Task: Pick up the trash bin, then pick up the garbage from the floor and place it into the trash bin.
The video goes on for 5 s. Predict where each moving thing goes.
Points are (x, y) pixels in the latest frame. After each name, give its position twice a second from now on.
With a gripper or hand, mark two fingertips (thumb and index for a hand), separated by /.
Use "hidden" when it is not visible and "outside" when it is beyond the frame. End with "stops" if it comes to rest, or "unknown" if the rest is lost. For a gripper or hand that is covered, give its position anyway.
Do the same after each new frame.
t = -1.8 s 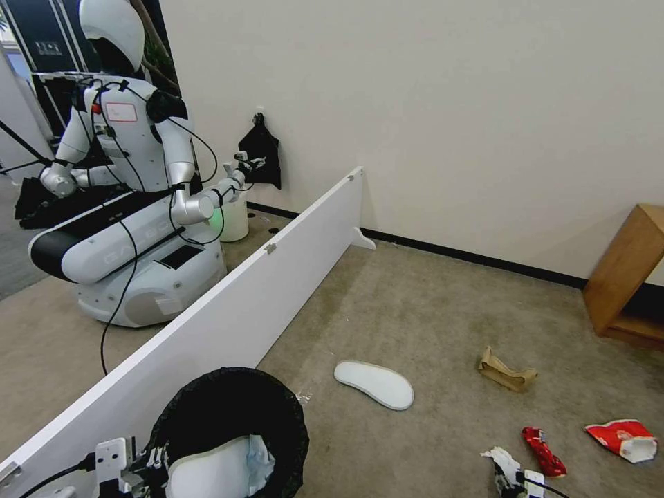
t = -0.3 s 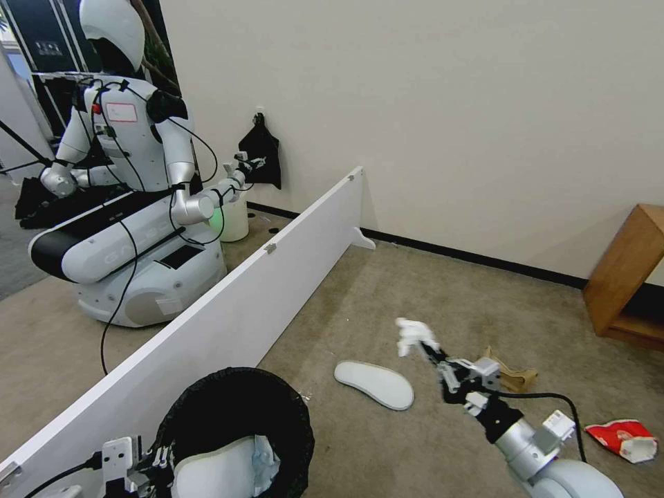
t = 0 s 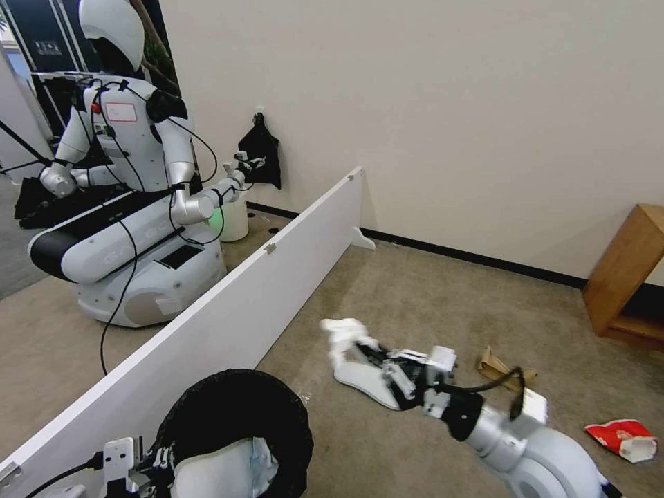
crumpled white tissue: (345, 339) (234, 380) (220, 395) (236, 430) (252, 464) (258, 468) (262, 464) stops
robot's right gripper: (358, 344)/(358, 344) (255, 378)/(255, 379) (236, 397)/(236, 397) (242, 396)/(234, 419) (256, 385)/(238, 441) (284, 371)/(261, 431) (453, 320)/(415, 341) (573, 388)/(517, 395) (603, 439)/(543, 438) (617, 454)/(557, 454) (608, 457)/(549, 457)

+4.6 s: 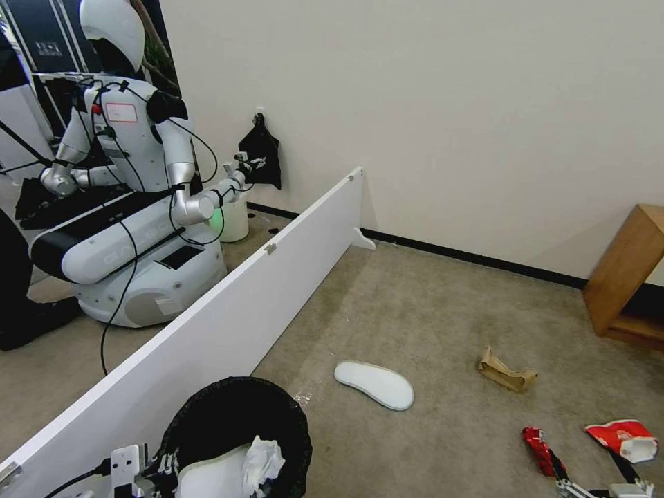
crushed red can: (544, 451) (535, 446) (525, 440) (494, 422) (472, 410) (470, 411) (471, 413) (474, 423) (479, 434) (484, 446) (490, 460)
white slipper: (375, 385) (368, 384) (361, 382) (335, 381) (317, 381) (315, 382) (314, 385) (313, 393) (313, 403) (313, 413) (313, 424)
black plastic bag: hidden hidden hidden hidden hidden hidden (93, 104) (115, 127) (143, 156) (149, 165) (149, 168)
human hand: outside outside outside outside outside outside (109, 56)/(106, 62) (122, 78)/(119, 83) (139, 105)/(135, 110) (115, 116)/(112, 124) (82, 125)/(79, 135)
robot's right gripper: (612, 455)/(553, 455) (607, 457)/(548, 457) (606, 456)/(547, 457) (605, 455)/(547, 456) (603, 458)/(545, 458) (593, 470)/(538, 468) (594, 468)/(538, 466) stops

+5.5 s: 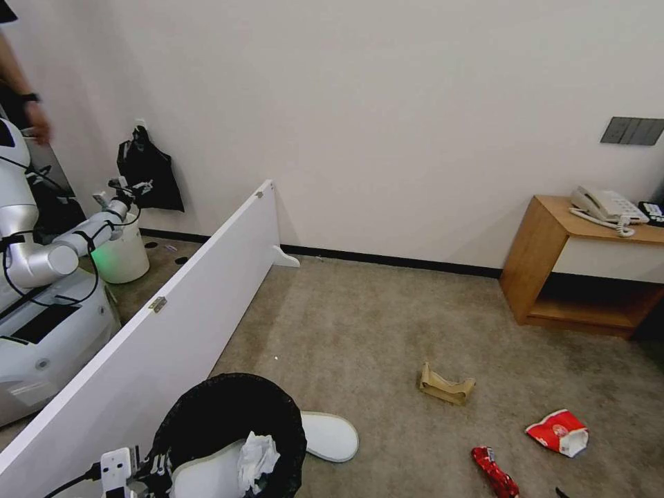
crushed red can: (496, 473) (496, 473) (496, 473) (498, 465) (501, 453) (487, 416) (421, 352) (330, 320) (284, 349) (238, 379) (219, 409)
robot's right gripper: (560, 496)/outside (534, 487)/(493, 490) (513, 483)/(474, 484) (513, 483)/(486, 482) (513, 479)/(492, 479) (512, 422)/(491, 426) (427, 351)/(410, 364) (331, 305)/(319, 324) (214, 307)/(205, 339) (198, 369)/(196, 410) (231, 391)/(232, 431)

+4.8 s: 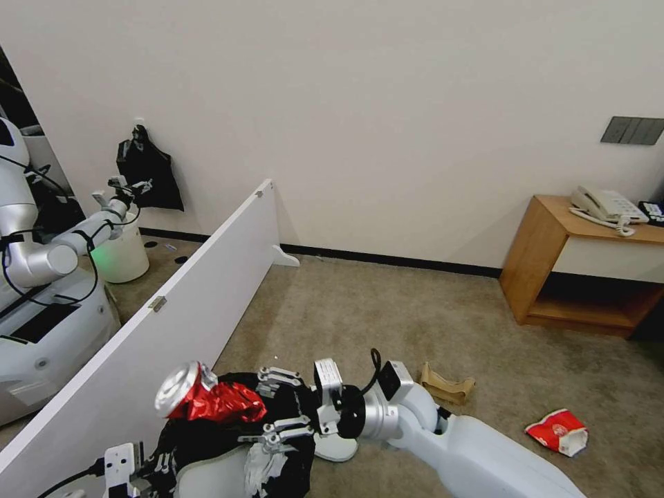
black-lined trash bin: (234, 448) (237, 448) (239, 447) (234, 445) (226, 443) stops
crumpled white tissue: (265, 465) (265, 465) (266, 465) (262, 461) (254, 457) stops
crushed red can: (211, 396) (231, 429) (251, 461) (256, 472) (250, 469) stops
robot's left gripper: (174, 442)/(176, 441) (177, 443)/(179, 442) (179, 443)/(181, 443) (179, 447)/(181, 446) (163, 442)/(165, 441) stops
robot's right gripper: (217, 390)/(218, 431) (233, 391)/(232, 430) (241, 376)/(234, 444) (259, 340)/(243, 393) (342, 319)/(311, 335) (348, 340)/(315, 359) (347, 386)/(317, 410) (335, 410)/(305, 435) (351, 421)/(322, 445) (353, 423)/(325, 446) (355, 425)/(328, 446)

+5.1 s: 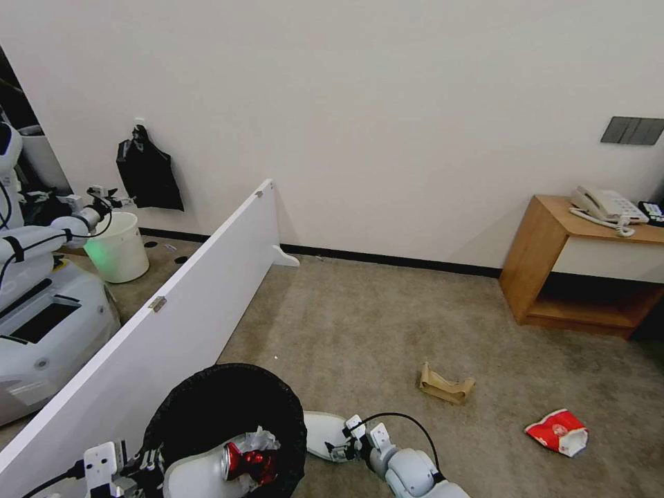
white slipper: (313, 435) (314, 432) (315, 430) (318, 419) (327, 394) (342, 333) (289, 311) (197, 314) (165, 379) (197, 381) (200, 408)
black plastic bag: (149, 171) (149, 171) (149, 171) (149, 171) (149, 171) (149, 171) (149, 171) (146, 171) (144, 172) (134, 174) (130, 175)
robot's right gripper: (354, 424)/(327, 445) (352, 424)/(328, 442) (349, 428)/(340, 435) (347, 431)/(345, 432) (349, 395)/(349, 395) (381, 349)/(381, 350) (354, 310)/(354, 310) (312, 321)/(312, 322) (289, 364)/(288, 365) (298, 383)/(298, 384) (300, 404)/(300, 405)

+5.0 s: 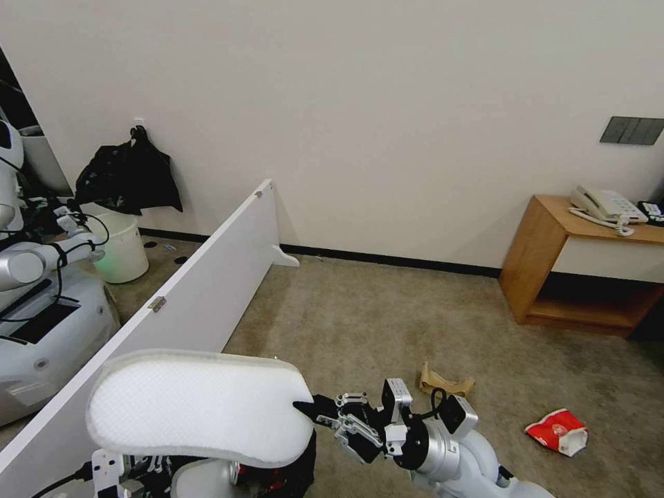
black-lined trash bin: (232, 443) (232, 446) (238, 443) (243, 445) (246, 452) (249, 460) (251, 466) (252, 468) (254, 468) (256, 469) (262, 471)
crumpled white tissue: hidden hidden (266, 464) (269, 467) hidden (276, 486) (277, 491) (278, 493) (280, 494) (282, 495) (288, 497)
crushed red can: (256, 473) (257, 480) (260, 478) (265, 480) hidden (274, 492) (276, 495) (277, 496) (279, 497) (281, 497) (287, 497)
white slipper: (200, 408) (196, 427) (206, 411) (208, 414) (227, 462) hidden hidden hidden hidden hidden hidden
robot's left gripper: (169, 442)/(171, 441) (168, 455)/(171, 454) (175, 444)/(177, 443) (184, 439)/(186, 438) (185, 445)/(187, 444) (187, 452)/(189, 452) (189, 462)/(191, 461) (189, 463)/(191, 462) (191, 463)/(193, 463) (194, 464)/(197, 463) (201, 464)/(204, 464)
robot's right gripper: (300, 404)/(300, 405) (293, 417)/(293, 417) (301, 400)/(301, 401) (303, 397)/(303, 398) (295, 408)/(294, 431) (298, 395)/(296, 452) (301, 393)/(298, 458) (301, 394)/(298, 459) (333, 355)/(322, 406) (401, 327)/(377, 359) (470, 343)/(434, 363)

